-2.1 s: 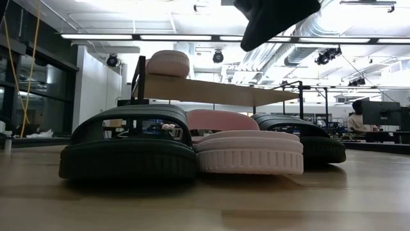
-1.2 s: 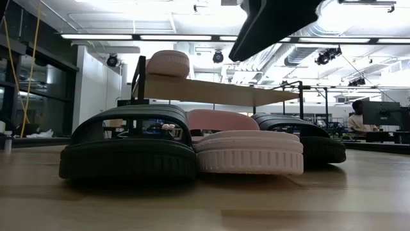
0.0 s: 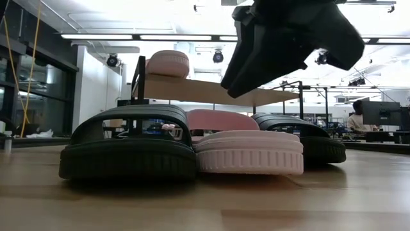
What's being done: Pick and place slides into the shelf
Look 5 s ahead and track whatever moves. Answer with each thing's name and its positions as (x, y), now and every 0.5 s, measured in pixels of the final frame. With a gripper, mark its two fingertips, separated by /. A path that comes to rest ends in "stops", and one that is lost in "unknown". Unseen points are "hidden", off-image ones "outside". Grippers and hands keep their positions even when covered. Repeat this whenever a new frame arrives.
pink slide sandal: (245, 143) (245, 143) (245, 143) (245, 143) (245, 142) (247, 137) (251, 126) (255, 114) (257, 94) (256, 60) (252, 39)
robot's right gripper: (230, 96)/(224, 89) (234, 101)/(225, 87) (234, 119)/(222, 100) (225, 132)/(219, 112) (225, 131)/(221, 120) (223, 125)/(223, 125) (224, 125)/(224, 125) (227, 107)/(227, 106) (231, 96)/(231, 96) (232, 59)/(232, 59) (236, 52)/(236, 52)

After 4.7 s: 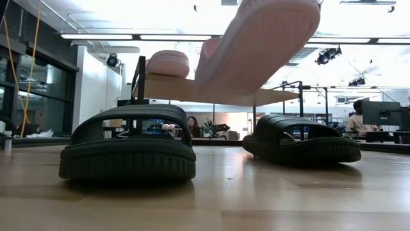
pink slide sandal: (255, 46) (251, 34) (246, 22) (242, 20) (237, 25) (230, 30) (223, 38) (218, 56) (215, 59) (212, 62) (209, 65)
robot's right gripper: (235, 53)/(235, 53) (237, 50)/(237, 50) (235, 20)/(235, 20) (230, 24)/(230, 24) (229, 35)/(229, 35) (220, 26)/(220, 26) (218, 36)/(218, 36) (216, 54)/(216, 54) (210, 53)/(210, 53) (203, 66)/(203, 66) (200, 67)/(200, 67)

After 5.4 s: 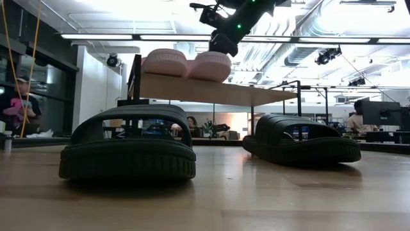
robot's right gripper: (198, 67)/(198, 67) (199, 68)/(199, 67) (202, 65)/(202, 64) (208, 48)/(207, 47) (225, 31)/(222, 33) (248, 10)/(242, 18) outside (293, 34)/(280, 37) (291, 61)/(282, 59) (304, 44)/(293, 42) (311, 63)/(298, 58)

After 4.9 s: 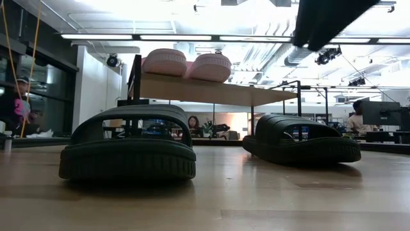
black slide sandal: (300, 141) (300, 141) (300, 141) (300, 141) (300, 141) (300, 141) (299, 141) (298, 141) (294, 141) (291, 142) (290, 138)
robot's right gripper: (311, 54)/(299, 50) (309, 59)/(299, 54) (315, 66)/(306, 58) (331, 119)/(323, 106) (310, 113)/(306, 101) (301, 117)/(297, 105) (313, 140)/(309, 127) (307, 136)/(304, 124) (296, 135)/(294, 123) (294, 132)/(294, 130) (294, 130)/(294, 130)

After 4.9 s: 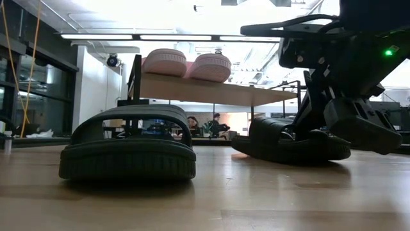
black slide sandal: (291, 142) (289, 123) (306, 81) (314, 76) (303, 58) (307, 50) (299, 33) (291, 16) (277, 16) (263, 15) (262, 17)
robot's right gripper: (294, 132)/(294, 131) (293, 99)/(293, 99) (311, 52)/(311, 52) (319, 47)/(319, 47) (313, 25)/(313, 25) (318, 9)/(318, 9) outside outside outside outside outside

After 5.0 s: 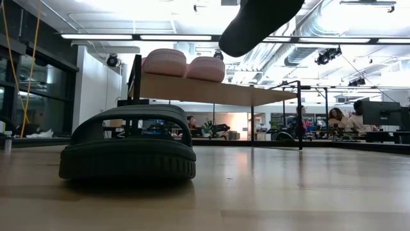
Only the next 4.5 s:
black slide sandal: (262, 17) (266, 25) (267, 32) (265, 40) (261, 49) (258, 58) (259, 58) (267, 64) (270, 67) (272, 68)
robot's right gripper: outside outside (273, 4)/(273, 4) (253, 16)/(253, 16) (243, 29)/(243, 29) (256, 40)/(256, 40) (256, 40)/(256, 40) (270, 48)/(270, 48) (273, 51)/(273, 51) (279, 53)/(279, 53)

